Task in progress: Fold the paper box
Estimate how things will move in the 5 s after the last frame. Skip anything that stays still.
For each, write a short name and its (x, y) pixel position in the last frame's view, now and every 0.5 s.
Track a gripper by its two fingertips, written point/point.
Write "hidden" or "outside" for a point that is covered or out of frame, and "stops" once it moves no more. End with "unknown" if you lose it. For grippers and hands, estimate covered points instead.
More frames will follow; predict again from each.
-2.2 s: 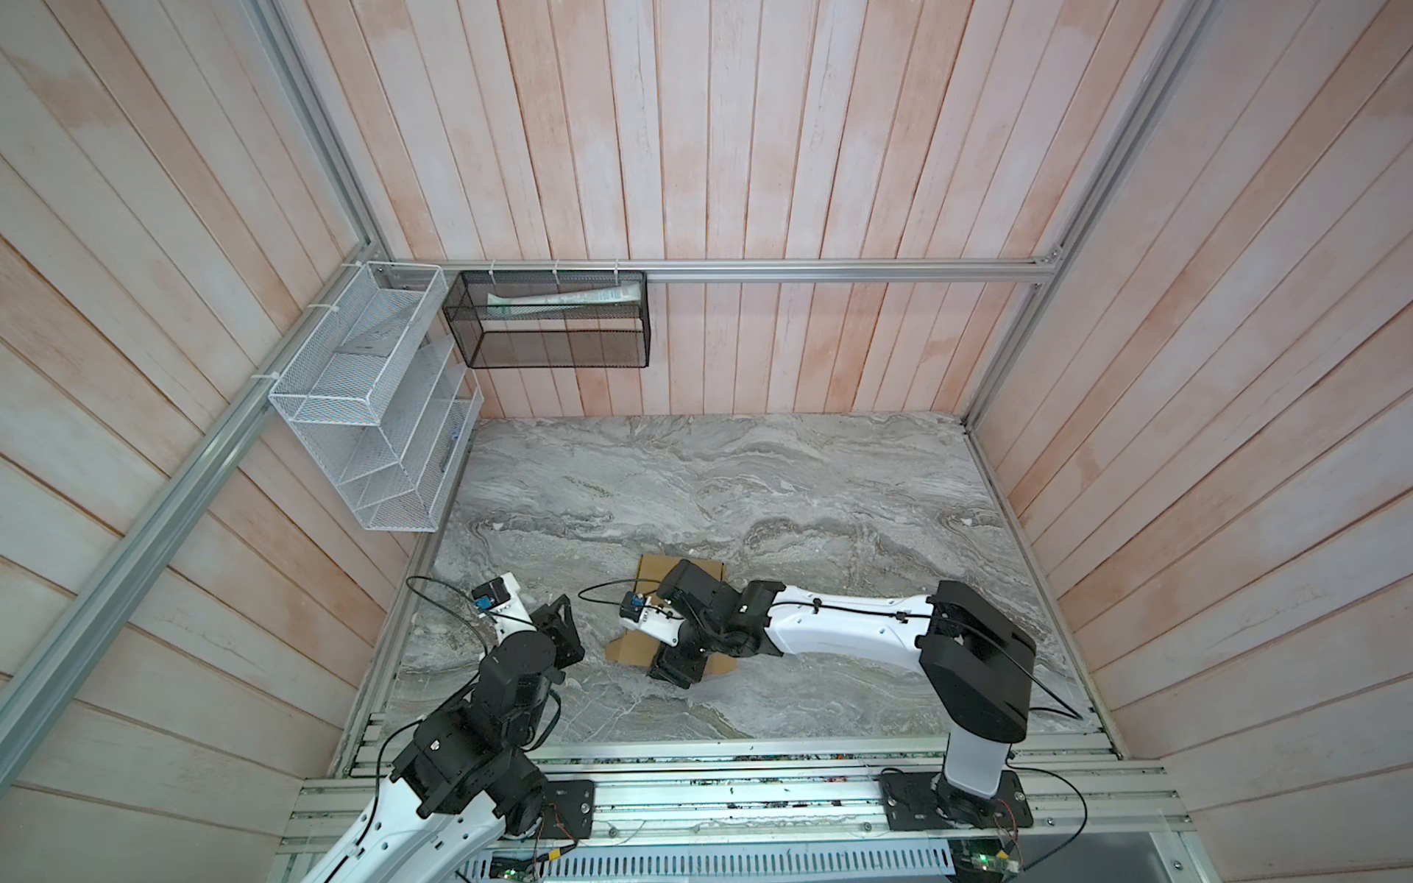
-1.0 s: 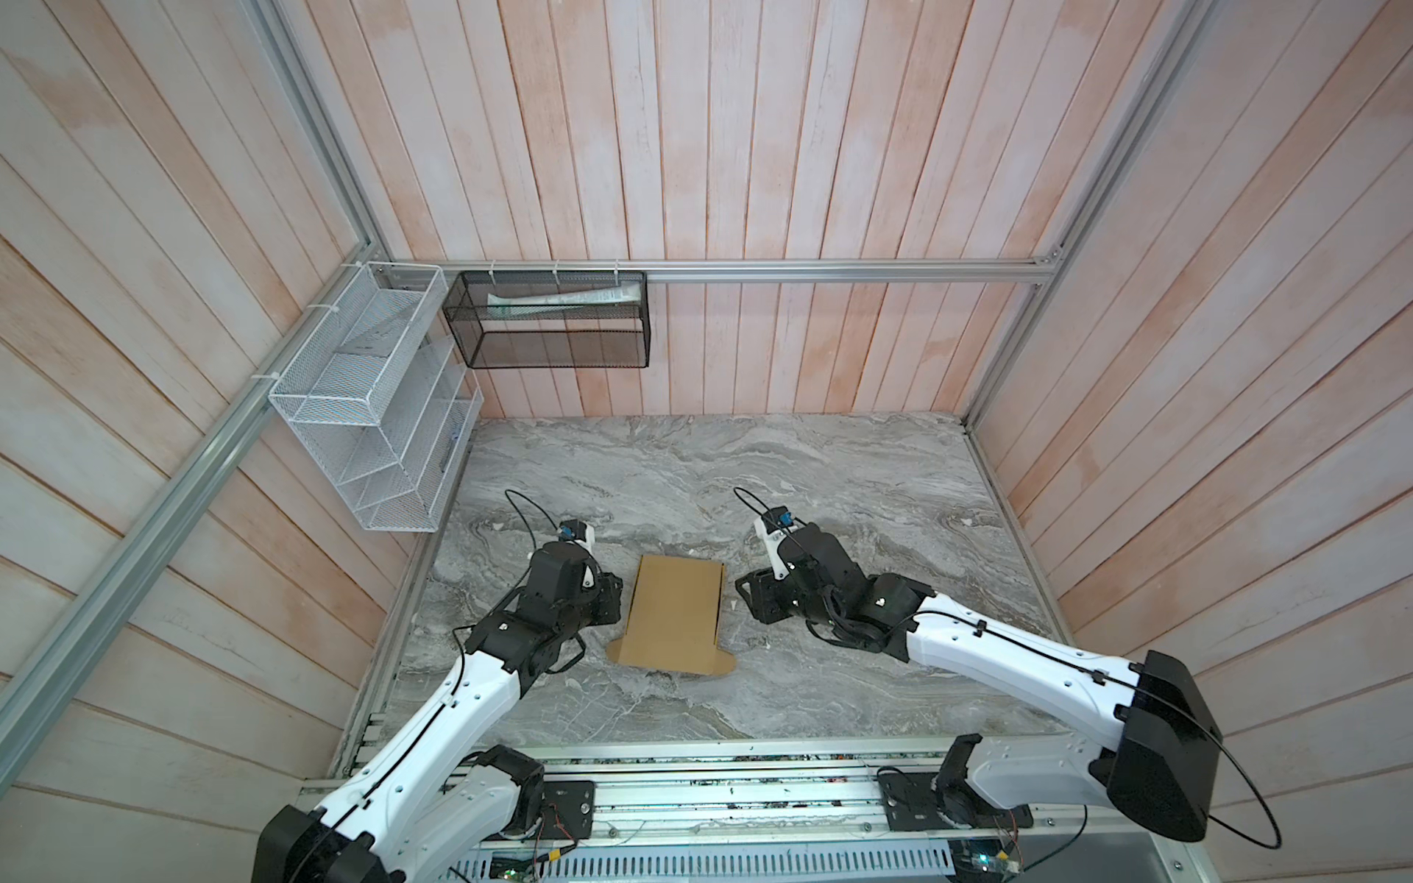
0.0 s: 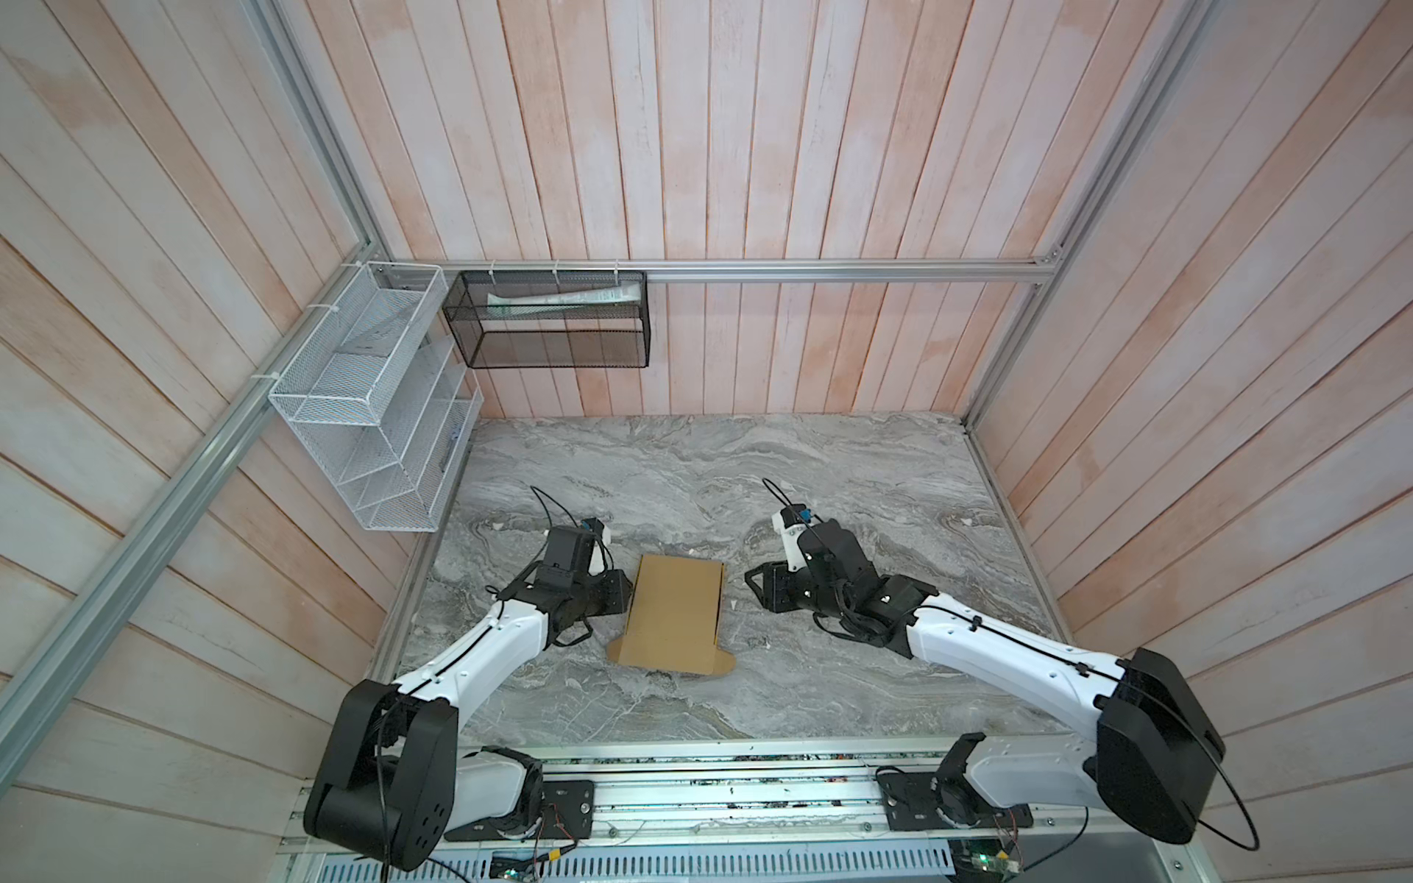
brown cardboard box: (673, 614) (673, 614) (673, 611) (673, 611) (673, 611) (673, 609) (673, 606) (674, 602) (678, 586) (702, 555) (706, 542)
robot's left gripper: (616, 590)/(632, 589) (620, 594)/(634, 593) (622, 599)/(633, 598) (626, 598)/(632, 597) (629, 599)/(631, 598) (630, 599)/(631, 599) (632, 603)/(632, 603) (618, 603)/(630, 601) (603, 557)/(628, 552) (622, 559)/(655, 554) (653, 541)/(675, 537)
robot's right gripper: (746, 576)/(765, 573) (741, 580)/(759, 578) (739, 576)/(756, 573) (732, 582)/(757, 584) (713, 593)/(736, 604) (699, 598)/(720, 611) (675, 590)/(691, 601) (672, 588)/(684, 596) (675, 578)/(687, 585) (706, 539)/(715, 544) (711, 536)/(717, 540)

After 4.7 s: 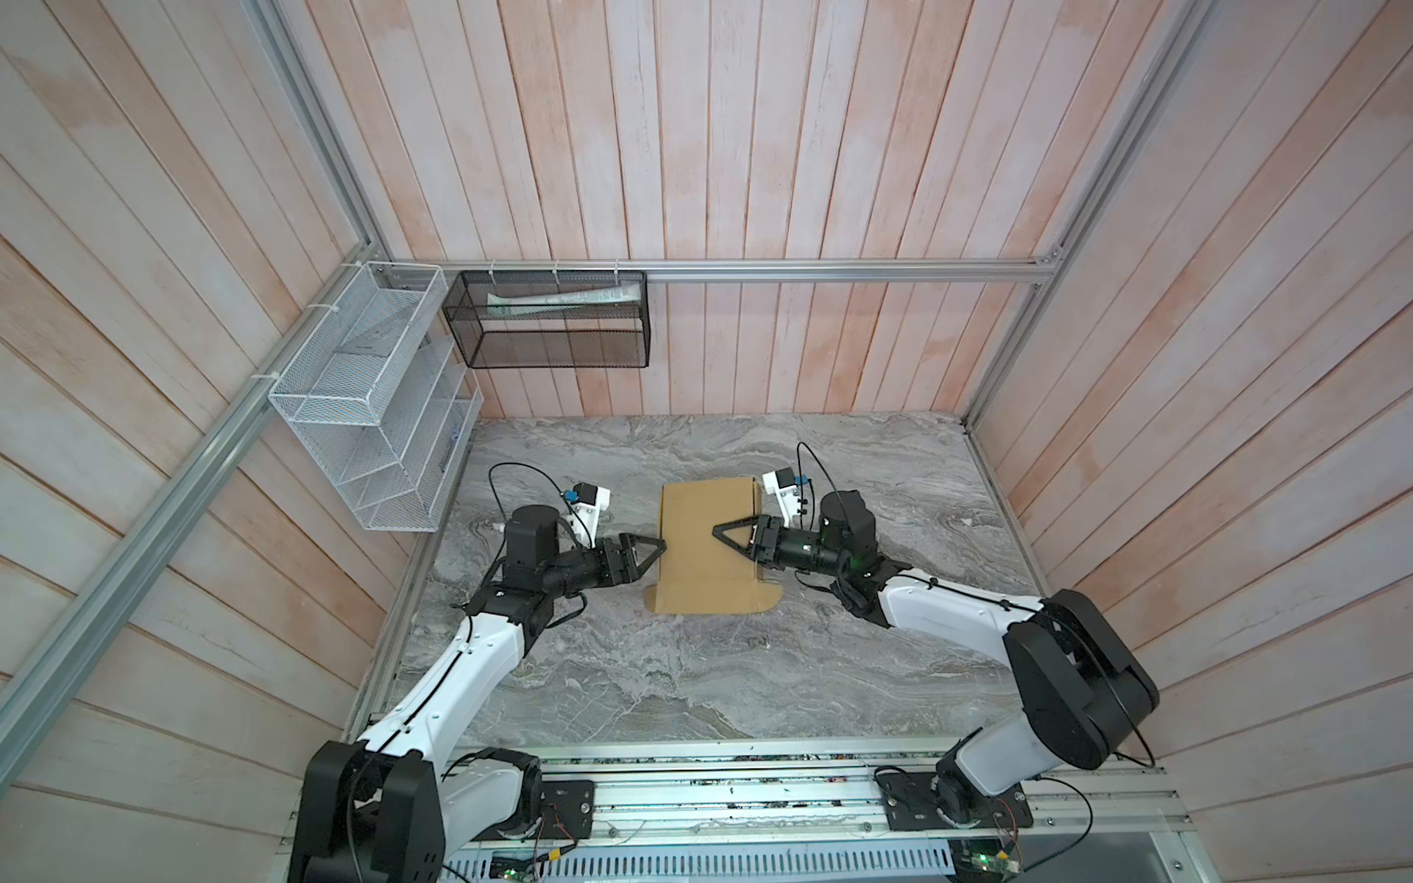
brown cardboard box: (711, 545) (703, 541) (695, 536) (691, 528) (687, 521) (685, 517) (684, 513) (682, 511) (668, 507) (649, 503) (635, 503)
robot's left gripper: (636, 550)/(664, 546) (658, 539)/(677, 535) (674, 534)/(690, 532) (672, 524)/(683, 520) (669, 517)/(681, 513) (668, 511)/(679, 508) (668, 507)/(676, 504) (666, 502)/(672, 500) (651, 499)/(656, 495) (634, 492)/(641, 479) (612, 514)/(618, 493)
robot's right gripper: (715, 532)/(722, 537) (709, 536)/(714, 540) (703, 524)/(706, 527) (700, 516)/(702, 519) (697, 510)/(697, 512) (693, 504)/(692, 506) (693, 502)/(692, 504) (707, 507)/(709, 508) (760, 505)/(768, 505) (773, 497)/(798, 479) (744, 520)/(768, 492)

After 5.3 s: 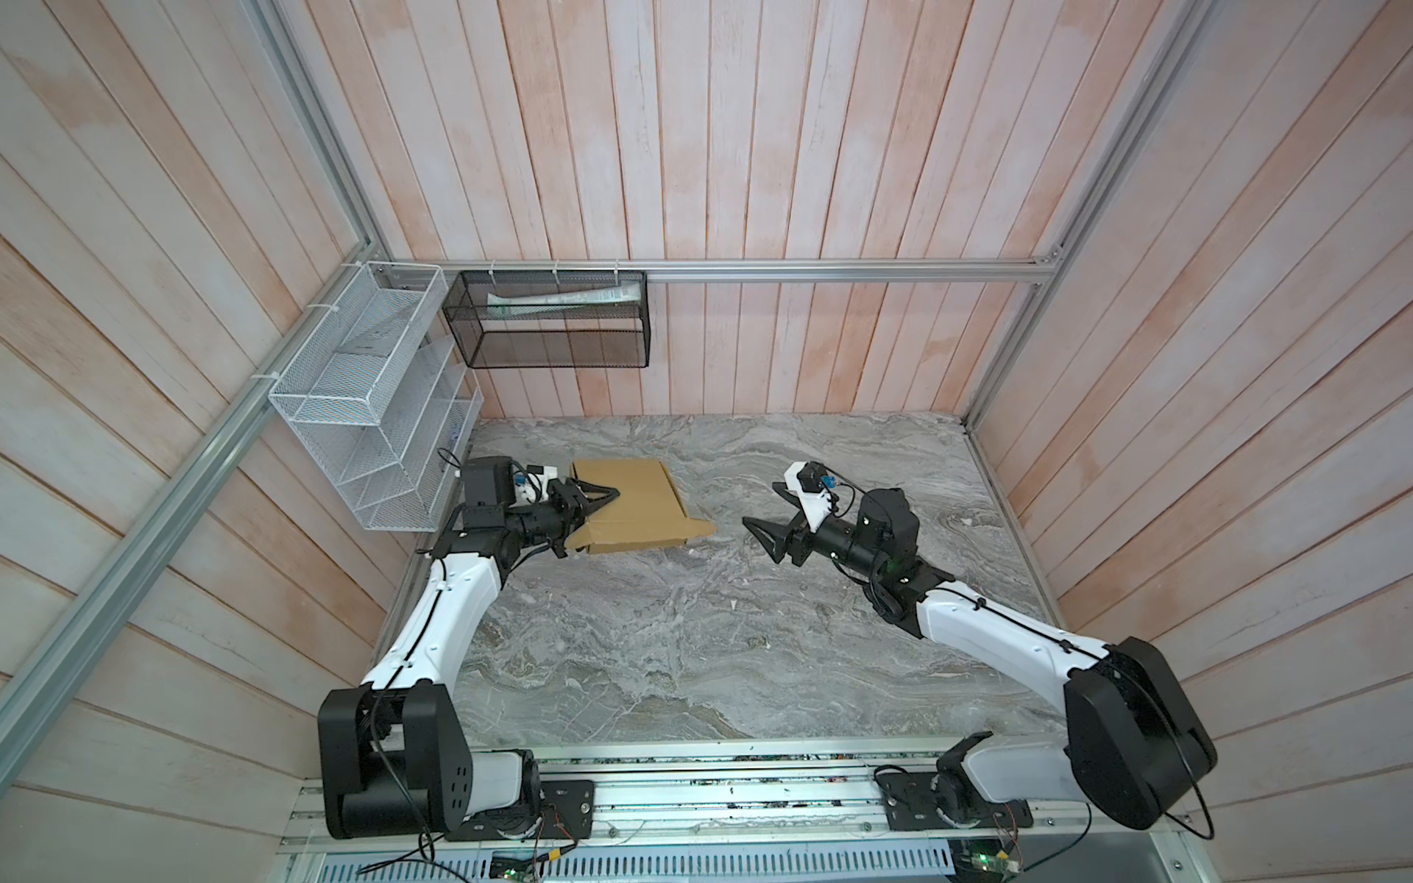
brown cardboard box: (629, 506) (629, 523) (631, 545) (634, 556) (634, 565) (632, 565) (630, 565) (627, 565) (627, 565) (629, 561) (637, 556)
robot's left gripper: (612, 517)/(618, 494) (614, 532)/(619, 507) (615, 556)/(620, 528) (617, 566)/(624, 537) (617, 574)/(626, 545) (616, 574)/(625, 544) (616, 574)/(625, 545) (614, 573)/(623, 544) (612, 574)/(623, 542) (613, 571)/(624, 535) (602, 556)/(615, 518)
robot's right gripper: (745, 521)/(771, 488) (743, 557)/(765, 515) (720, 587)/(734, 537) (701, 598)/(711, 545) (688, 609)/(692, 553) (670, 620)/(671, 562) (649, 615)/(654, 563) (644, 598)/(650, 559) (644, 592)/(649, 559) stops

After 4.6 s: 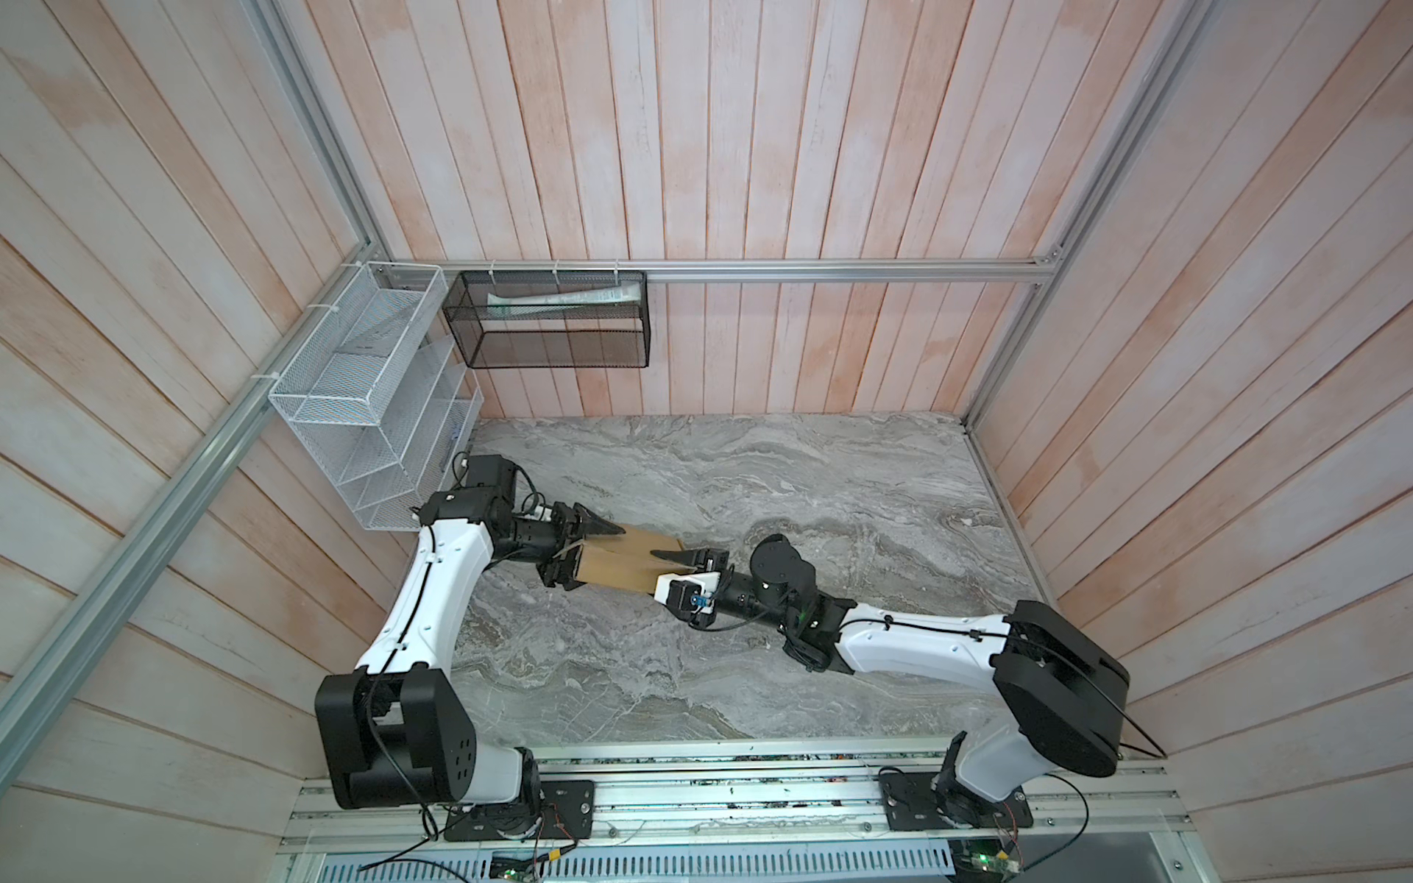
brown cardboard box: (629, 561) (638, 555) (649, 582) (654, 591) (650, 597) (649, 602) (657, 600) (663, 596) stops
robot's left gripper: (612, 570)/(624, 532) (597, 552)/(609, 515) (574, 536)/(589, 501) (560, 534)/(579, 504) (546, 536)/(571, 520) (557, 545)/(583, 537) (591, 570)/(614, 568) (616, 574)/(631, 573) stops
robot's right gripper: (644, 588)/(651, 557) (648, 585)/(656, 554) (665, 611)/(671, 580) (675, 620)/(682, 588) (668, 621)/(675, 590) (664, 630)/(669, 600) (673, 624)/(678, 594) (679, 618)/(684, 588) stops

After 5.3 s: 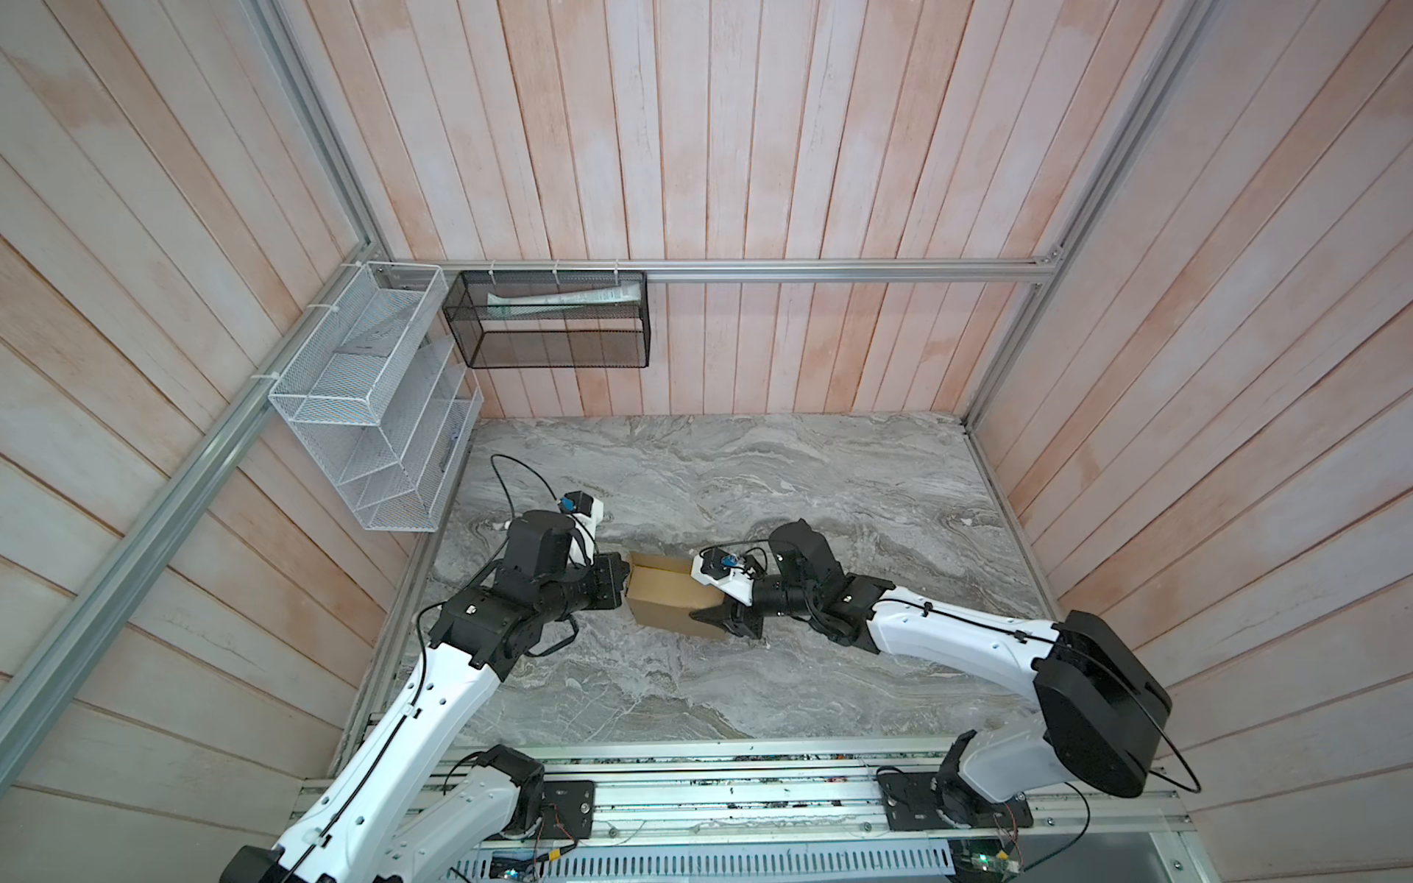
brown cardboard box: (678, 596) (686, 599) (694, 602) (699, 603) stops
robot's left gripper: (628, 569)/(628, 569) (637, 569)/(638, 569) (642, 570)/(643, 570) (648, 573)/(649, 573) (650, 577)/(651, 577) stops
robot's right gripper: (691, 614)/(696, 586) (701, 612)/(705, 586) (707, 612)/(711, 586) (710, 613)/(714, 587) (713, 614)/(717, 588) (715, 618)/(721, 577) (731, 609)/(740, 565) (741, 601)/(755, 560) (736, 606)/(754, 563) (744, 579)/(772, 542) (755, 547)/(784, 531)

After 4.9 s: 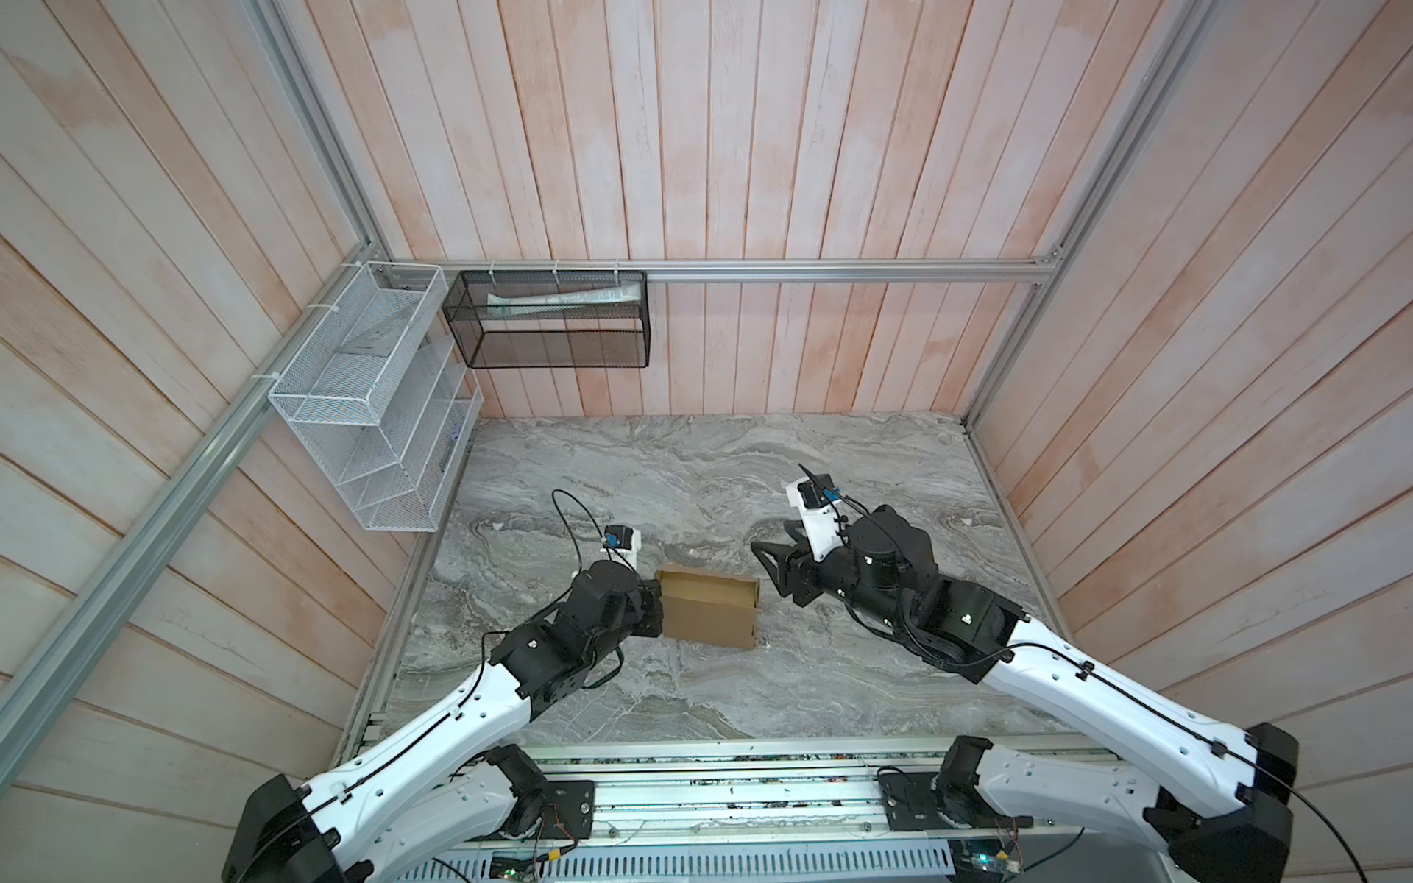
robot's right gripper: (754, 547)/(783, 529) (770, 552)/(793, 556) (756, 567)/(775, 576) (752, 573)/(768, 582) stops

